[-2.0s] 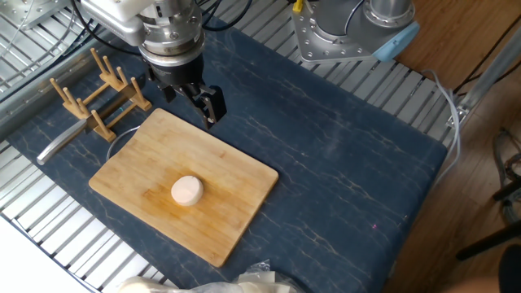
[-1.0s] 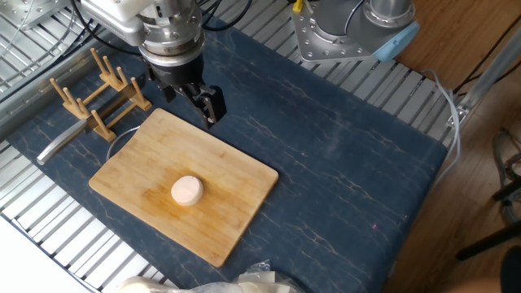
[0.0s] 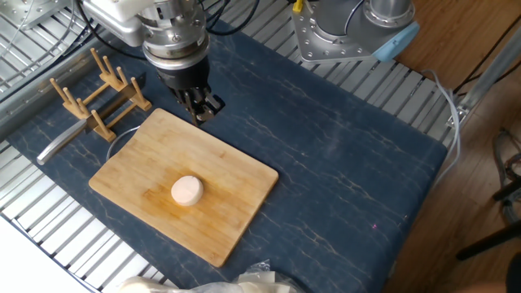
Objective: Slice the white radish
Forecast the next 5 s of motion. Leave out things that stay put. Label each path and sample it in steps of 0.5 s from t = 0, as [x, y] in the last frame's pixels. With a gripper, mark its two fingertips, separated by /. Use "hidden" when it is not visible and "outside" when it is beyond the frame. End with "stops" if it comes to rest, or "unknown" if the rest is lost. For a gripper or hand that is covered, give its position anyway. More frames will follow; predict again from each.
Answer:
gripper: [201, 121]/[200, 120] [202, 119]/[201, 119] [213, 118]/[212, 118] [216, 119]/[216, 119] [215, 120]/[215, 119] [213, 119]/[213, 119] [211, 117]/[211, 117] [199, 116]/[199, 115] [184, 105]/[183, 105] [175, 100]/[175, 100] [160, 100]/[159, 100]

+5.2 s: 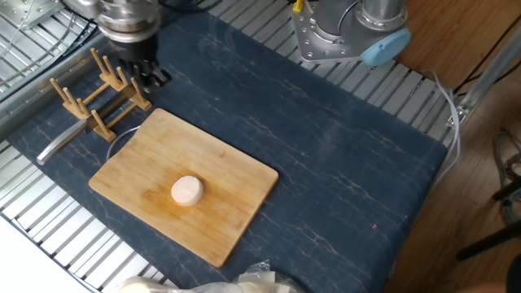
gripper: [148, 95]/[148, 95] [125, 91]/[122, 90] [121, 86]/[117, 83] [122, 86]/[106, 76] [116, 87]/[105, 79] [120, 90]/[107, 81] [115, 97]/[101, 88] [108, 105]/[94, 97] [107, 109]/[93, 101] [106, 114]/[93, 105] [105, 117]/[92, 108]

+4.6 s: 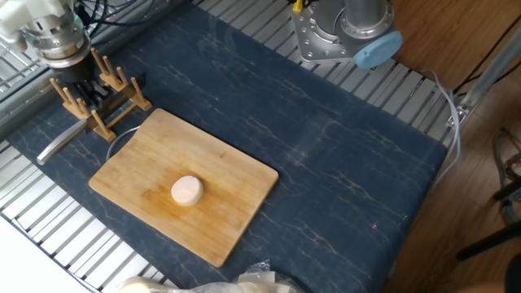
steel cleaver knife: [95, 118] [95, 118] [95, 117] [94, 117] [95, 114] [95, 111] [91, 89] [85, 61] [92, 61] [106, 70] [112, 80]
gripper: [106, 115]/[93, 106] [105, 118]/[93, 109] [109, 118]/[98, 109] [109, 118]/[99, 109] [106, 117]/[100, 112] [104, 112]/[103, 112] [105, 93]/[105, 92] [93, 61]/[93, 61] [102, 58]/[102, 58] [114, 66]/[114, 65] [115, 71]/[115, 71]

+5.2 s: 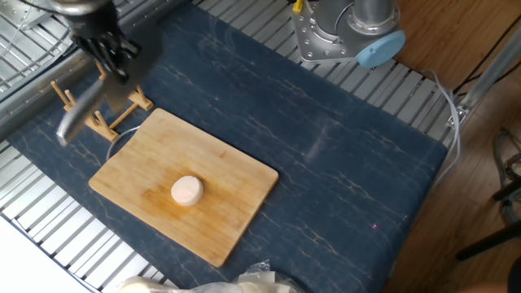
steel cleaver knife: [115, 85] [141, 119] [150, 137] [155, 159] [158, 168] [156, 175] [155, 181] [159, 176] [160, 175] [159, 185] [158, 190]
gripper: [125, 80]/[125, 80] [154, 115]/[154, 114] [162, 133]/[161, 133] [167, 151]/[166, 151] [167, 161]/[167, 161] [166, 170]/[165, 170] [164, 177]/[163, 177] [169, 167]/[168, 166] [170, 174]/[170, 174] [168, 181]/[167, 181] [167, 183]/[166, 183]

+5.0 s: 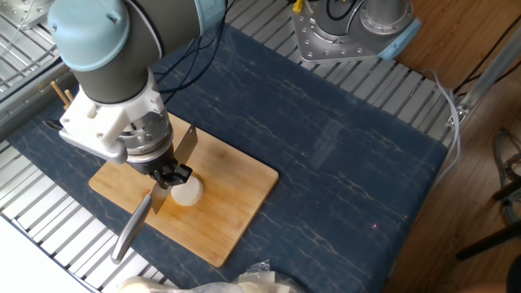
white radish piece: [187, 190] [187, 190] [187, 190] [187, 190] [187, 190] [187, 190] [187, 190] [187, 190] [185, 199] [182, 205] [182, 205]
gripper: [167, 183]/[166, 183] [166, 184]/[166, 184] [168, 185]/[167, 185] [168, 187]/[167, 186] [168, 190]/[167, 190] [166, 194]/[165, 194] [163, 198]/[163, 198] [162, 202]/[161, 202] [160, 200]/[160, 200] [168, 191]/[168, 191] [166, 188]/[166, 187]

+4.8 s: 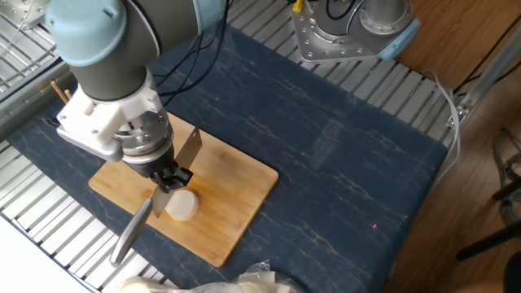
steel cleaver knife: [160, 193] [158, 194] [158, 198] [158, 201] [159, 202] [160, 203] [160, 205] [161, 207] [161, 208] [158, 209] [156, 205]
gripper: [169, 189]/[168, 188] [166, 189]/[165, 189] [166, 195]/[165, 195] [167, 197]/[166, 197] [168, 198]/[167, 198] [168, 199]/[167, 199] [166, 202]/[166, 202] [163, 206]/[162, 206] [161, 209]/[161, 209] [161, 211]/[161, 211] [165, 201]/[164, 200]

